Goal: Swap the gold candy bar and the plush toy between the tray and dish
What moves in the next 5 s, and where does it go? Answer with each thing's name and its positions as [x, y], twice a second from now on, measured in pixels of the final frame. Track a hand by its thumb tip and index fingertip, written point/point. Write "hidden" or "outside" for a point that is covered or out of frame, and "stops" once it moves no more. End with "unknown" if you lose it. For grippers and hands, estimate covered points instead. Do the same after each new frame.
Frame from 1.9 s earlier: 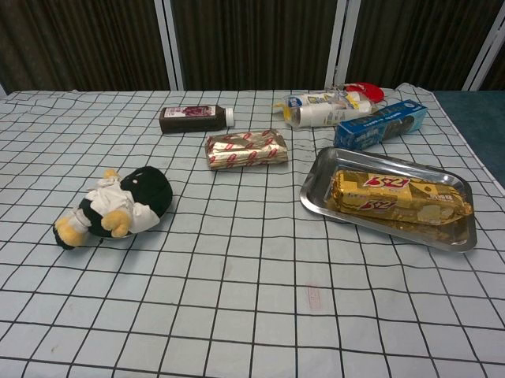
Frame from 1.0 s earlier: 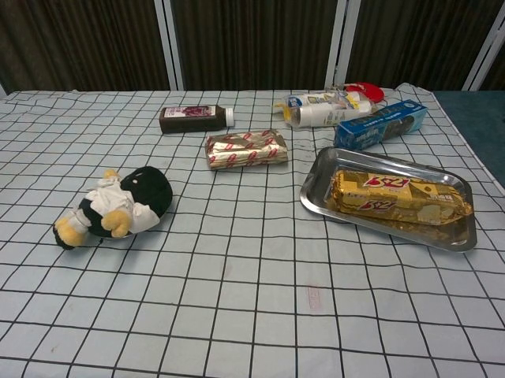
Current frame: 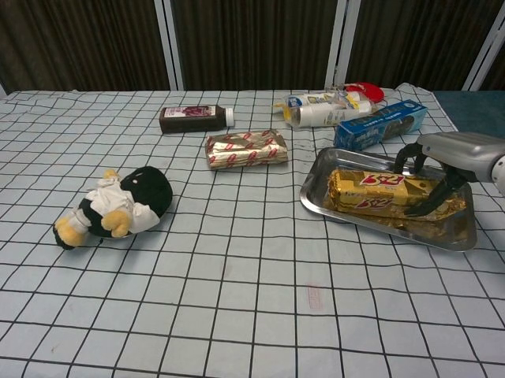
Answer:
gold candy bar packet: [395, 195] [387, 186] [335, 172] [273, 171] [242, 183] [238, 191] stops
left robot hand: outside outside outside outside outside outside outside [8, 171]/[43, 106] [82, 190]/[111, 131] [105, 220]/[139, 162] [114, 221]/[145, 165]
right robot hand: [406, 213]/[397, 172] [383, 206]/[386, 164] [333, 193]/[333, 151] [274, 190]/[273, 151] [254, 185]/[238, 124] [344, 164]/[317, 77] outside outside outside outside outside

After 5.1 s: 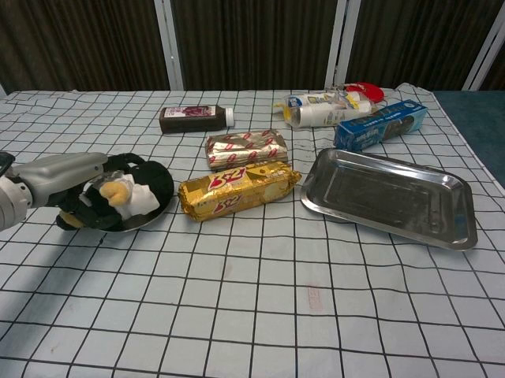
gold candy bar packet: [238, 191] [238, 191] [238, 191] [238, 191] [238, 191] [238, 191] [238, 191] [238, 191] [238, 191] [241, 194] [229, 159]
black and white plush toy: [119, 196] [107, 176] [154, 202] [224, 230] [258, 246] [282, 308] [282, 303] stops
left robot hand: [116, 220]/[146, 164] [105, 193]/[129, 143] [148, 228]/[180, 159] [223, 257]/[247, 184] [247, 272]/[273, 183] [215, 249]/[247, 170] [214, 206]/[242, 140] [235, 212]/[259, 153] [232, 214]/[253, 161] [234, 209]/[247, 171] [219, 173]/[234, 133]

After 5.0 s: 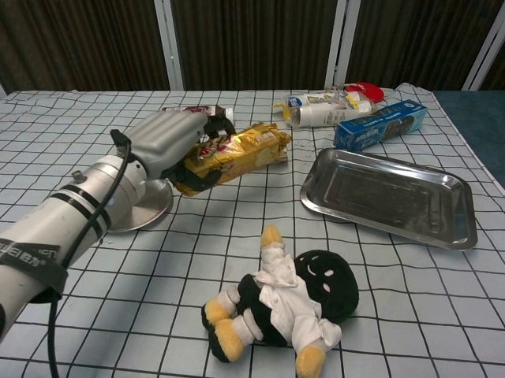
gold candy bar packet: [229, 159] [162, 175] [146, 187] [131, 192] stops
black and white plush toy: [282, 303] [282, 303] [282, 303] [282, 303] [282, 303] [282, 303] [282, 303] [280, 302] [277, 298] [326, 229] [436, 168]
left robot hand: [219, 173]/[234, 133] [151, 191]/[169, 150] [139, 201]/[155, 163] [118, 203]/[140, 162] [76, 193]/[100, 132] [0, 187]/[19, 119] outside outside outside outside outside
right robot hand: outside outside outside outside outside outside [399, 265]/[336, 172] [315, 285]/[257, 202] [302, 310]/[260, 241] [333, 252]/[315, 190] [427, 187]/[429, 132]

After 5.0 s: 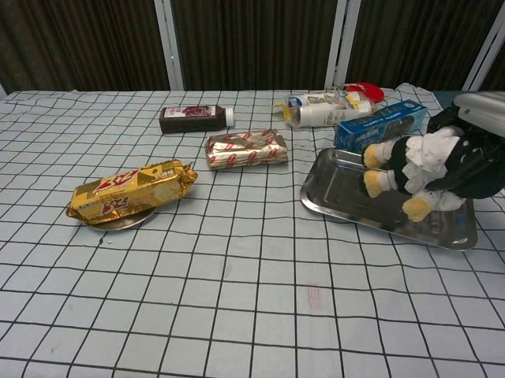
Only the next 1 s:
black and white plush toy: [436, 168] [427, 186] [430, 187]
right robot hand: [427, 187]/[429, 132] [446, 195]/[420, 113] outside

